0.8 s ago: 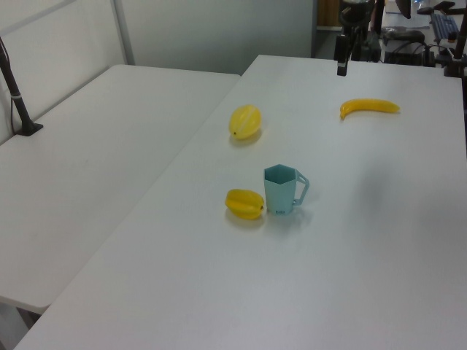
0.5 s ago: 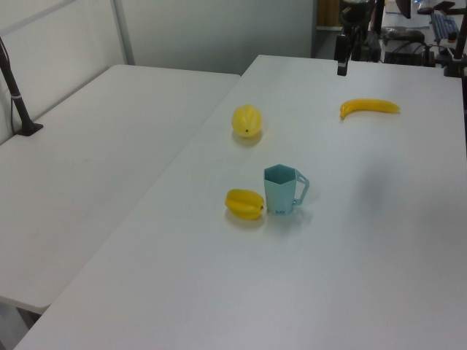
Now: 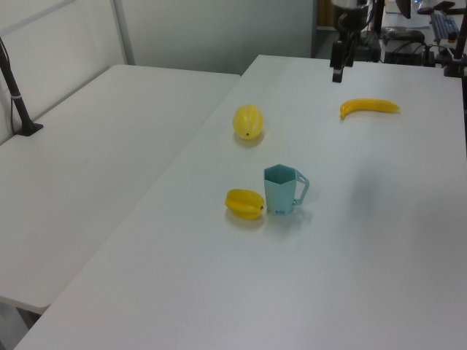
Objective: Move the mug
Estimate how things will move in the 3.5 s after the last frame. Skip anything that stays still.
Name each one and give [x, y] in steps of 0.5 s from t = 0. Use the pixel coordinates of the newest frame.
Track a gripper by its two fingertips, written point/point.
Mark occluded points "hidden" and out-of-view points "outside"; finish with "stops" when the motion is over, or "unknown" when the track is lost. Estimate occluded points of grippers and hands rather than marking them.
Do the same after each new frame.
teal hexagonal mug: [282, 189] [282, 189] [282, 189] [282, 189] [281, 184] [296, 160] [331, 156] [338, 157]
gripper: [347, 67]/[337, 82] [322, 121]/[319, 140] [309, 166]/[309, 188] [305, 184]/[305, 195] [305, 188]/[305, 194] [319, 160]/[318, 166] [358, 155]/[357, 160] [365, 142]/[359, 160]

